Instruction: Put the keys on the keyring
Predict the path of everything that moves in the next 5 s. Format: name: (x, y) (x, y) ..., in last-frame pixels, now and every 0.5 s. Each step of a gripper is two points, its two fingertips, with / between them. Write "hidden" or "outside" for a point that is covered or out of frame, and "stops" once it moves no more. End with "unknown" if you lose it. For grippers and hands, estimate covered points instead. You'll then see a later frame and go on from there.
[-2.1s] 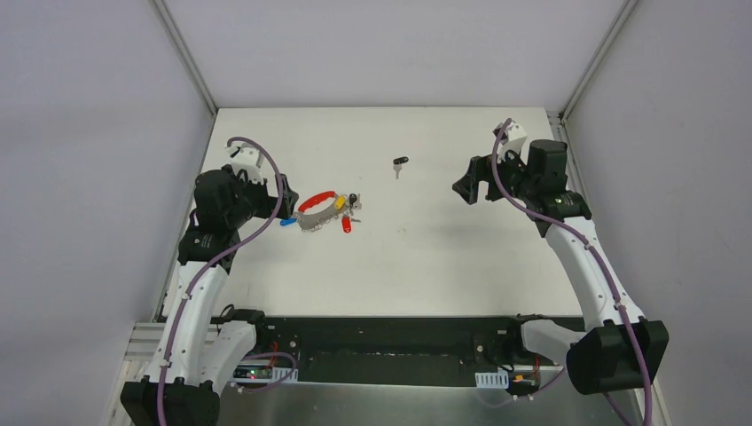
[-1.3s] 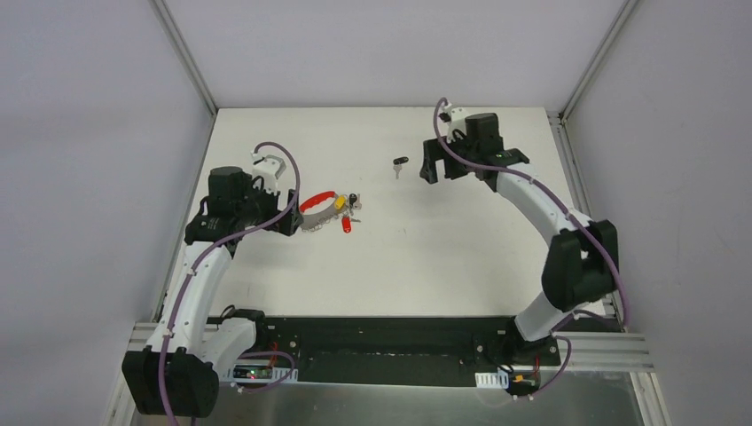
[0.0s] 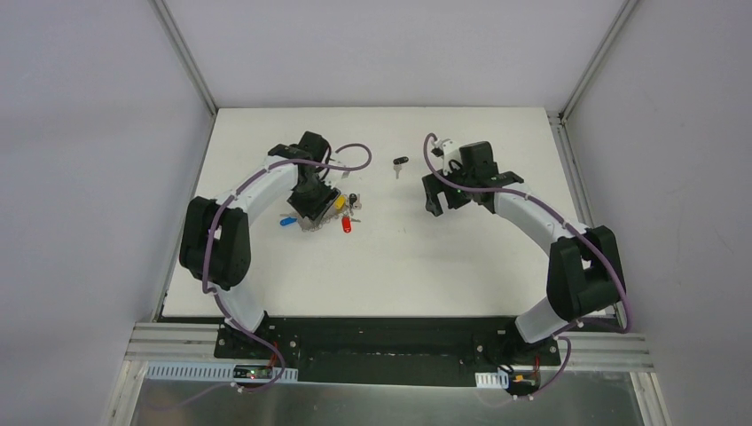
metal keyring with red handle and tagged keys: (321, 211) (321, 211) (321, 211) (321, 210) (326, 212) (355, 222) (384, 232) stops
robot's left gripper: (306, 215)/(318, 225) (306, 227)/(314, 233) (306, 218)/(315, 224) (307, 228)/(318, 233) (319, 228)/(322, 229) (356, 245)/(357, 246) (361, 246)/(367, 251) (365, 243)/(371, 247) (368, 244)/(372, 248) (370, 249)/(372, 251) (365, 254)/(371, 258)

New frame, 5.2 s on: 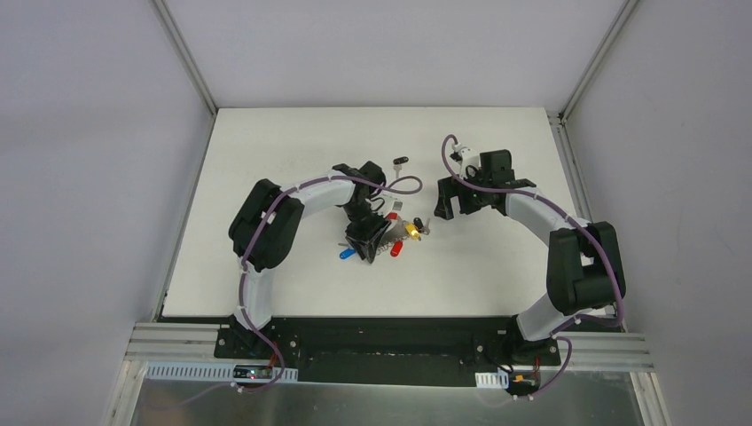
metal keyring with red handle and tagged keys: (384, 232) (386, 230) (387, 228) (388, 227) (388, 227) (388, 227) (377, 229) (373, 232) (390, 239) (400, 233) (396, 237)
robot's left gripper: (366, 257)/(373, 261) (369, 247)/(376, 248) (367, 244)/(370, 244) (364, 234)/(372, 240) (372, 233)/(376, 240) (371, 237)/(375, 245) (373, 240)/(373, 241) (373, 244)/(373, 244) (387, 223)/(387, 223) (401, 209)/(401, 209) (405, 211)/(405, 211)
robot's right gripper: (436, 212)/(460, 203) (435, 215)/(459, 207) (435, 217)/(459, 209) (436, 221)/(460, 213) (456, 207)/(482, 201) (459, 210)/(485, 204) (459, 212)/(485, 205) (459, 212)/(485, 206) (450, 194)/(472, 187) (425, 192)/(430, 183) (414, 200)/(414, 194)

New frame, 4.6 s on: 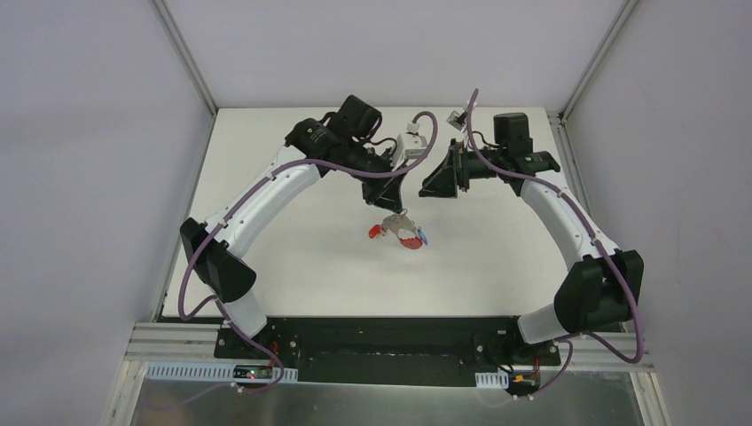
robot's left gripper: (404, 209)/(404, 210) (406, 210)/(406, 211) (411, 201)/(411, 202) (411, 202)/(411, 203) (409, 205)/(409, 205) (408, 207)/(409, 207) (414, 205)/(415, 206) (417, 198)/(417, 198) stops
robot's right gripper: (420, 192)/(423, 185) (414, 202)/(414, 196) (412, 209)/(411, 205) (410, 207)/(410, 206) (412, 205)/(412, 205) (411, 202)/(411, 201) (416, 203)/(415, 200) (417, 204)/(416, 202) (423, 198)/(423, 195) (416, 203)/(416, 200) (421, 205)/(421, 202)

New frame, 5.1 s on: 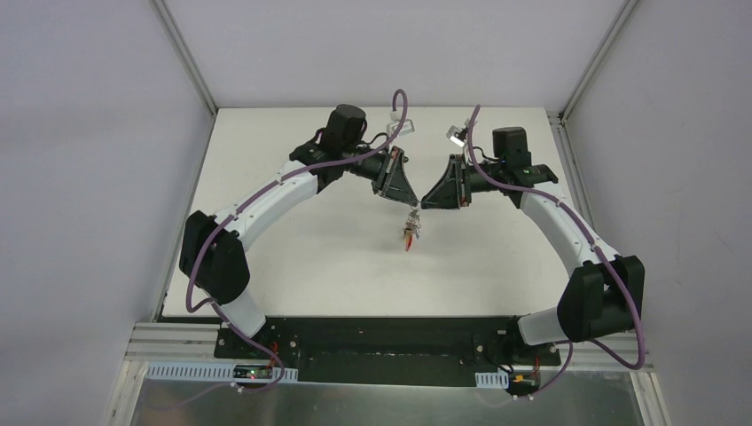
metal keyring with red handle and tagged keys: (411, 228) (415, 231) (413, 225) (411, 225) (411, 234) (413, 234) (415, 232) (422, 222) (427, 217) stops
robot's left gripper: (419, 201)/(420, 201) (421, 198)/(421, 199) (420, 197)/(420, 197) (412, 191)/(413, 193) (414, 192)/(417, 197) (417, 199)/(418, 203) (421, 204)/(421, 205) (426, 196)/(426, 196) (432, 185)/(432, 185) stops
robot's right gripper: (421, 205)/(421, 202) (418, 205)/(418, 203) (418, 202)/(418, 202) (418, 201)/(418, 201) (418, 209)/(418, 209) (418, 209)/(418, 209) (418, 209)/(418, 209) (430, 193)/(431, 190) stops

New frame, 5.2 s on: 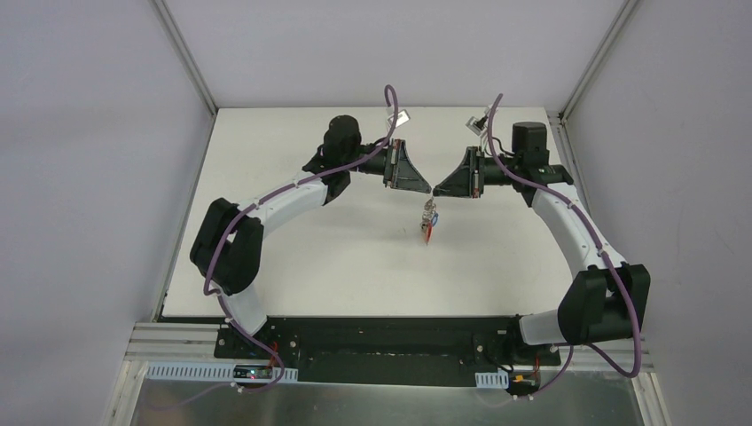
robot's left gripper: (430, 187)/(430, 187) (421, 195)/(422, 197) (421, 199)/(422, 202) (427, 196)/(427, 196) (425, 199)/(425, 199) (417, 189)/(420, 190) (424, 171)/(426, 170) (426, 178)/(428, 177) (429, 180)/(429, 180) (431, 183)/(431, 183) (428, 187)/(428, 187)
robot's right gripper: (434, 191)/(434, 191) (426, 200)/(426, 200) (425, 203)/(425, 203) (426, 201)/(426, 201) (425, 205)/(425, 205) (430, 192)/(430, 192) (431, 185)/(431, 185) (432, 182)/(432, 182) stops

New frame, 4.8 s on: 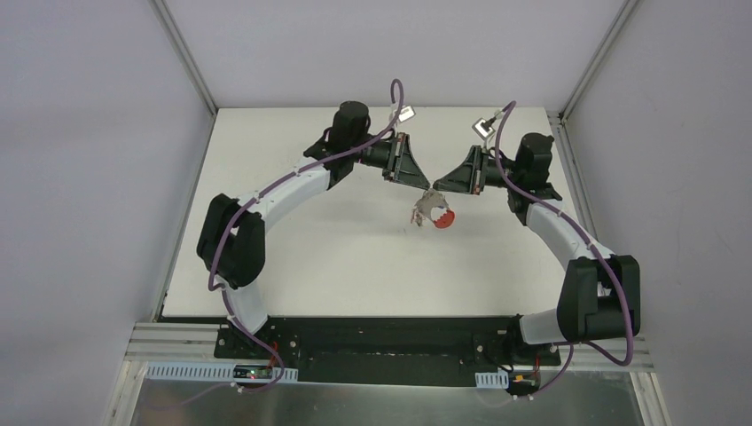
metal keyring with red handle and tagged keys: (434, 209) (416, 241) (419, 237) (418, 244) (420, 238) (421, 238) (414, 225) (417, 195) (416, 196) (426, 200) (429, 200)
robot's left gripper: (430, 184)/(431, 184) (417, 212)/(418, 212) (421, 215)/(422, 216) (424, 214)/(424, 215) (423, 216)/(423, 216) (423, 214)/(423, 214) (418, 182)/(421, 182) (422, 164)/(424, 161) (422, 165)/(424, 163) (428, 173)/(428, 173) (427, 176)/(427, 176)
robot's right gripper: (433, 185)/(433, 185) (434, 193)/(434, 188) (423, 209)/(421, 205) (423, 213)/(422, 210) (423, 214)/(422, 213) (423, 215)/(423, 215) (422, 192)/(422, 192) (427, 172)/(427, 172) stops

